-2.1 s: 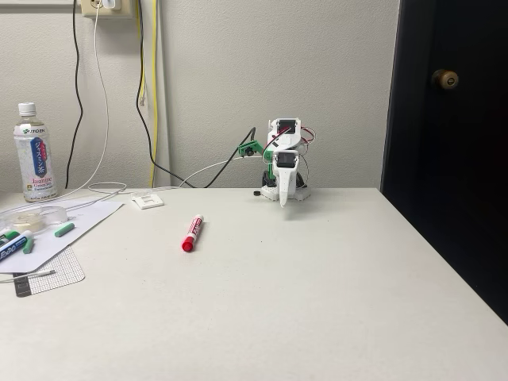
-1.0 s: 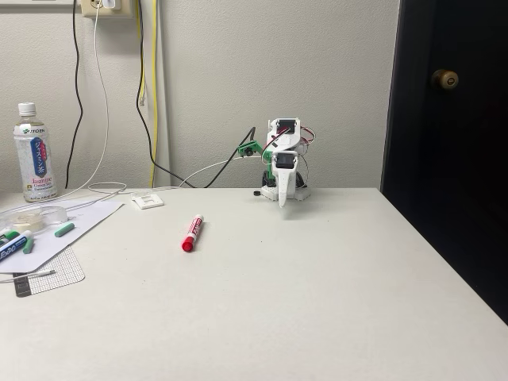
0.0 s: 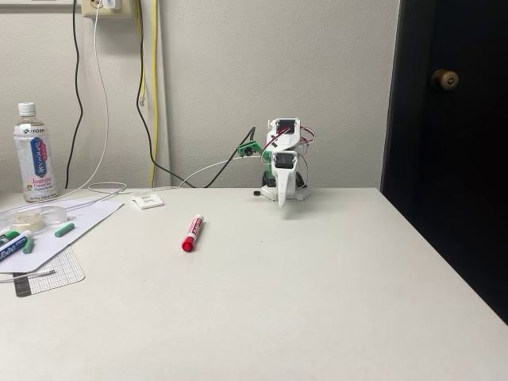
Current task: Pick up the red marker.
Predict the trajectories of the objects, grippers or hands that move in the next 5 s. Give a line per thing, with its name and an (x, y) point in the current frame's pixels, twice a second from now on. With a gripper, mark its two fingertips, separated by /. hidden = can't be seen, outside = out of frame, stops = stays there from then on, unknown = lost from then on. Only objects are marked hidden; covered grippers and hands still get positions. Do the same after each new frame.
white robot gripper: (280, 208)/(282, 206) (278, 200)/(280, 198) (276, 193)/(278, 191) (271, 168)/(273, 167) (258, 142)/(261, 140) (248, 142)/(251, 141) (240, 155)/(242, 154) (231, 168)/(234, 167) (221, 178)/(223, 178) (216, 190)/(218, 189) (211, 198)/(213, 198)

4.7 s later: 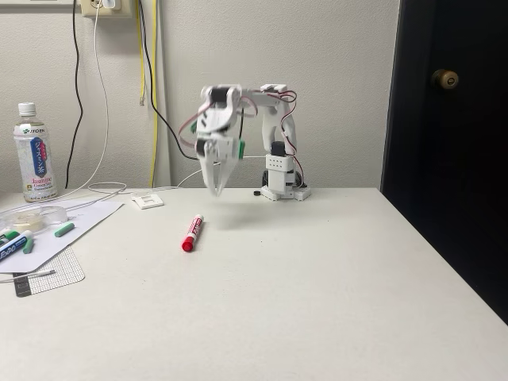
white robot gripper: (216, 196)/(218, 195) (207, 200)/(210, 199) (199, 203)/(202, 203) (189, 206)/(194, 207) (180, 209)/(187, 210) (175, 214)/(191, 213) (169, 218)/(195, 215) (167, 223)/(200, 218) (169, 228)/(207, 222) (166, 235)/(207, 228) (165, 239)/(207, 232)

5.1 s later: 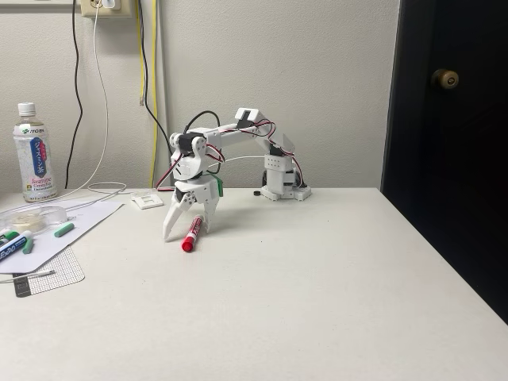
red marker: (193, 233) (191, 233) (194, 219) (197, 205) (204, 184) (215, 160) (233, 137) (256, 115) (278, 93) (288, 77) (290, 87)
white robot gripper: (165, 240)/(207, 233) (182, 238)/(202, 234) (188, 229)/(202, 226) (195, 219)/(203, 218) (201, 201)/(207, 201) (212, 178)/(217, 177) (232, 154)/(236, 154) (256, 129)/(259, 132) (279, 105)/(283, 109) (289, 85)/(292, 90) (292, 94)/(293, 99)

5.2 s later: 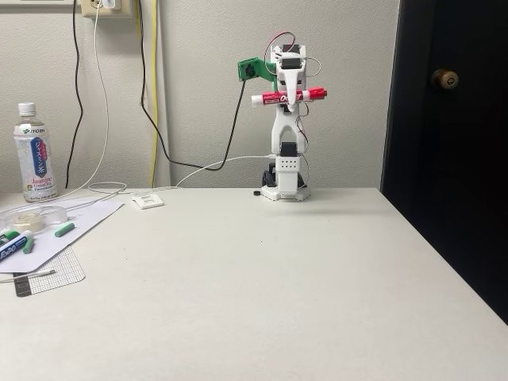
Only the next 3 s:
red marker: (290, 98) (287, 111) (284, 122) (283, 125) (283, 127) (283, 129) (283, 131)
white robot gripper: (291, 105)/(292, 110) (288, 119)/(289, 123) (286, 129)/(287, 133) (284, 132)/(285, 136) (284, 131)/(285, 136) (284, 134)/(285, 139) (284, 136)/(285, 141)

